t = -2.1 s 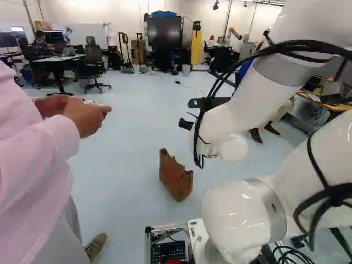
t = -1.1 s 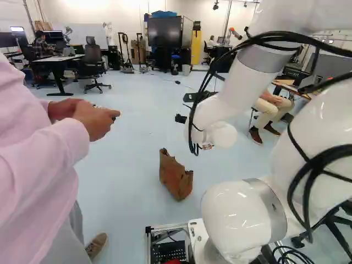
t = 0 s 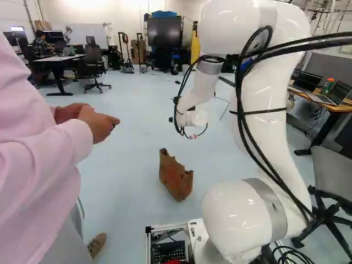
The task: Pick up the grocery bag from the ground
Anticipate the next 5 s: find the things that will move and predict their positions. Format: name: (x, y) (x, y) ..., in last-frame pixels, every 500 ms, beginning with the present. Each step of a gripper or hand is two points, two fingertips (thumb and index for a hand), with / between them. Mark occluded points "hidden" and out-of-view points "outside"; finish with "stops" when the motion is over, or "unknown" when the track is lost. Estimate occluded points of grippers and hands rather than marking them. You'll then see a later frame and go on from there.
brown paper grocery bag: (175, 175) (175, 175) (175, 175) (175, 175) (175, 175) (175, 175) (176, 174) (178, 174) (178, 174) (178, 170) (178, 165)
silver game controller: (99, 120) (99, 121) (100, 122) (100, 123) (100, 125) (100, 124) (99, 123) (98, 121) (96, 116) (96, 114) (97, 125)
robot gripper: (179, 127)/(189, 122) (177, 139)/(186, 134) (175, 151)/(184, 146) (173, 160)/(182, 155) (173, 164)/(181, 160) (173, 170)/(182, 166) (174, 173)/(182, 169) (177, 174)/(181, 172) (178, 173)/(180, 172) (179, 170)/(181, 169) (179, 164)/(182, 163)
hand on the left: (89, 106)/(98, 115) (90, 108)/(98, 116) (91, 110)/(99, 117) (91, 111)/(99, 119) (91, 112)/(99, 120) (92, 111)/(100, 119) (92, 111)/(100, 117) (92, 111)/(100, 116) (88, 106)/(98, 108) (86, 104)/(97, 107) outside
hand on the right: (92, 108)/(120, 122) (93, 110)/(120, 122) (94, 111)/(121, 122) (94, 112)/(121, 123) (94, 113)/(120, 125) (100, 112)/(121, 124) (105, 112)/(123, 124) (110, 112)/(124, 124) (114, 107)/(128, 118) (115, 104)/(130, 119) (118, 123)/(116, 137)

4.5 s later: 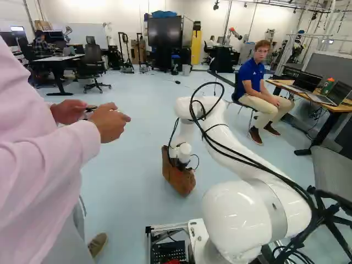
brown paper grocery bag: (178, 170) (178, 165) (179, 159) (179, 153) (179, 146) (179, 137) (180, 129) (180, 126) (180, 125) (181, 122) (183, 118)
silver game controller: (96, 114) (97, 125) (98, 135) (99, 146) (129, 136) (112, 156) (79, 147) (21, 118) (20, 112) (12, 118) hidden
robot gripper: (179, 170)/(181, 169) (179, 164)/(182, 163) (180, 158)/(182, 157) (180, 152)/(183, 151) (181, 145)/(183, 144) (182, 137)/(184, 136) (183, 129)/(185, 128) (183, 127)/(185, 125) (183, 126)/(186, 125) (185, 123)/(188, 122) (188, 121)/(190, 120)
hand on the left: (86, 104)/(97, 107) outside outside outside outside outside (72, 102)/(88, 116) (22, 100)/(50, 112) (24, 92)/(48, 107) (21, 97)/(36, 113) outside
hand on the right: (115, 104)/(130, 119) (118, 123)/(116, 137) (122, 141)/(101, 154) (125, 160)/(87, 172) (151, 150)/(118, 158) (134, 170)/(95, 183) (103, 161)/(111, 174) (30, 119)/(51, 131) (16, 114)/(41, 118) (3, 119)/(27, 125) outside

